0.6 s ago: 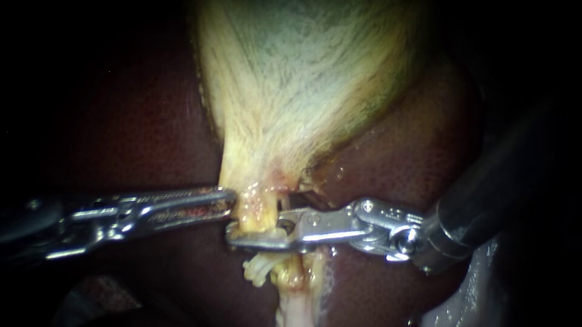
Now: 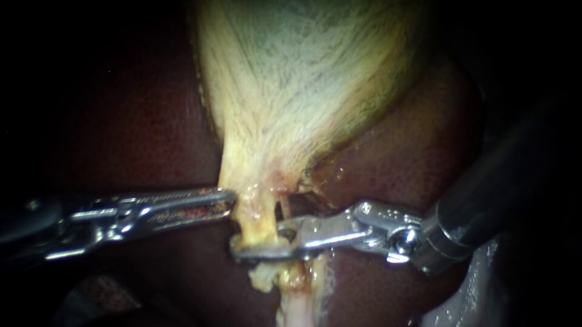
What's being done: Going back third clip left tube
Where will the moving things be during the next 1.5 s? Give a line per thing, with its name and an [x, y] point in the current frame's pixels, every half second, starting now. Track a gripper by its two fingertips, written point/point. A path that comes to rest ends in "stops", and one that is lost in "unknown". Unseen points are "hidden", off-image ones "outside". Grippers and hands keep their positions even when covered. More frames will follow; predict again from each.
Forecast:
right gripper: [236, 240]/[233, 257] [265, 222]/[260, 261] [305, 200]/[307, 252] [340, 178]/[343, 234]

